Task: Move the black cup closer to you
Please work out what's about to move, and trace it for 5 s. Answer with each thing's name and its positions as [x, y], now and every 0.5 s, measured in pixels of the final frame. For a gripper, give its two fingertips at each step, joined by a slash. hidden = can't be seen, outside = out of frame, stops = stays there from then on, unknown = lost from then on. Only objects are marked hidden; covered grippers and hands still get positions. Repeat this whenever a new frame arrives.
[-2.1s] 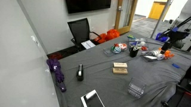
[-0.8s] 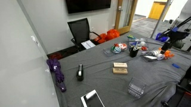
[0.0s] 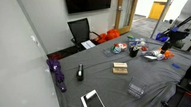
gripper: [168, 48]/[162, 53] [166, 46]/[160, 51] [158, 45]/[151, 47] [152, 43]/[144, 44] [150, 43]/[142, 43] [150, 43]/[141, 43] [146, 43]/[137, 43] [141, 42]/[133, 43] [135, 41]/[128, 42] [134, 40]/[128, 42] [134, 42]/[129, 44]

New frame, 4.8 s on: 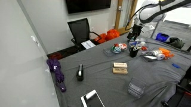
black cup with blue pen: [134, 52] [134, 52] [134, 52] [134, 52] [134, 52] [134, 52] [134, 52] [133, 52] [133, 52] [134, 53] [138, 53]
gripper: [134, 40]/[128, 42] [135, 44]/[130, 46] [135, 47]/[130, 49] [134, 49]/[130, 51] [134, 49]/[130, 52] [134, 50]/[130, 52] [132, 51]/[130, 52] [132, 52]/[132, 52] [132, 52]/[132, 52] [133, 53]/[133, 53] [138, 53]/[138, 53]

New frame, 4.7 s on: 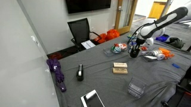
black cup with blue pen: [135, 53] [141, 54] [148, 56] [155, 59] [159, 60] [162, 60] [161, 62] [160, 64] [157, 64] [156, 65] [156, 67]
gripper: [135, 53]/[134, 53] [142, 53]/[142, 54] [152, 56]/[153, 56] [160, 59]/[160, 60] [165, 60]/[165, 60] [167, 60]/[167, 61] [166, 61]/[167, 61] [165, 64]/[166, 65] [163, 65]/[163, 65] [162, 66]/[162, 67] [161, 68]/[162, 68]

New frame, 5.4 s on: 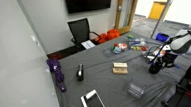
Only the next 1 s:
gripper: [160, 68]/[162, 69] [158, 65]/[165, 69] [160, 62]/[172, 67]

